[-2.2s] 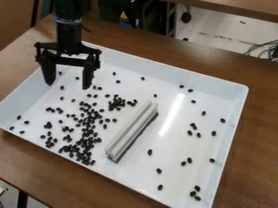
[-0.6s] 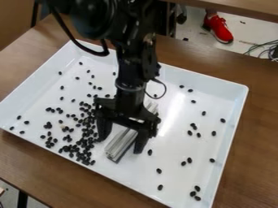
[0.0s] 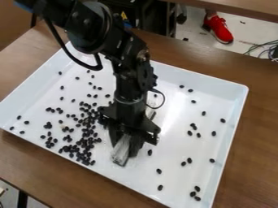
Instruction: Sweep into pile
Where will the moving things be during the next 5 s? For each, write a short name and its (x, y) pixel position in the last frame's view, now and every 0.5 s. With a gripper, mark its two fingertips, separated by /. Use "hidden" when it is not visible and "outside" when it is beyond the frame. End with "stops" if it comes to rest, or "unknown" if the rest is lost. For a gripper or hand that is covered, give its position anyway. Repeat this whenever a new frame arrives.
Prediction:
silver aluminum bar: (136, 132) (153, 135) (184, 151) (200, 162) (201, 152) (177, 119) (150, 91) (97, 77) (68, 76) (63, 81) (101, 97)
black beans: (96, 127) (96, 127) (96, 127) (96, 127) (96, 127) (95, 125) (94, 124) (86, 123) (80, 122) (78, 122) (78, 122)
black robot gripper: (115, 147)/(132, 156) (131, 152)/(149, 162) (162, 172)/(182, 183) (179, 185)/(200, 196) (182, 172)/(202, 182) (159, 138)/(178, 145) (132, 108)/(149, 113) (80, 91)/(96, 96) (52, 88)/(68, 93) (46, 94)/(63, 99) (83, 112)/(101, 117)

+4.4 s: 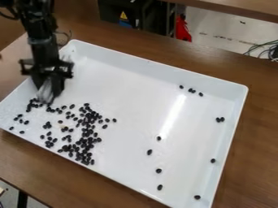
silver aluminum bar: (56, 78) (94, 94) (132, 110) (166, 140) (152, 148) (105, 112) (76, 104) (47, 95) (76, 97) (129, 125) (137, 140)
black beans: (78, 122) (78, 122) (77, 122) (77, 122) (77, 122) (72, 122) (65, 121) (58, 121) stops
black robot gripper: (39, 90)/(56, 96) (75, 108)/(93, 114) (112, 127)/(130, 132) (145, 158)/(165, 166) (130, 164)/(149, 173) (85, 128)/(104, 134) (56, 117)/(74, 124) (28, 107)/(45, 114) (56, 110)/(74, 117) (107, 140)/(126, 148) (115, 156)/(134, 165)

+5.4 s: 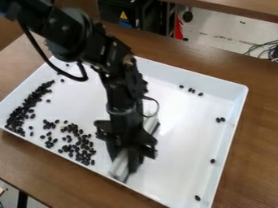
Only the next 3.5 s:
silver aluminum bar: (136, 147) (95, 121) (66, 112) (37, 104) (54, 96) (78, 90) (81, 90) (81, 90)
black beans: (56, 121) (53, 120) (49, 121) (45, 121) stops
black robot gripper: (113, 162)/(132, 172) (72, 135)/(91, 144) (44, 125)/(62, 134) (15, 116)/(34, 125) (35, 108)/(52, 116) (60, 103)/(79, 109) (60, 104)/(89, 109) (56, 90)/(93, 100)

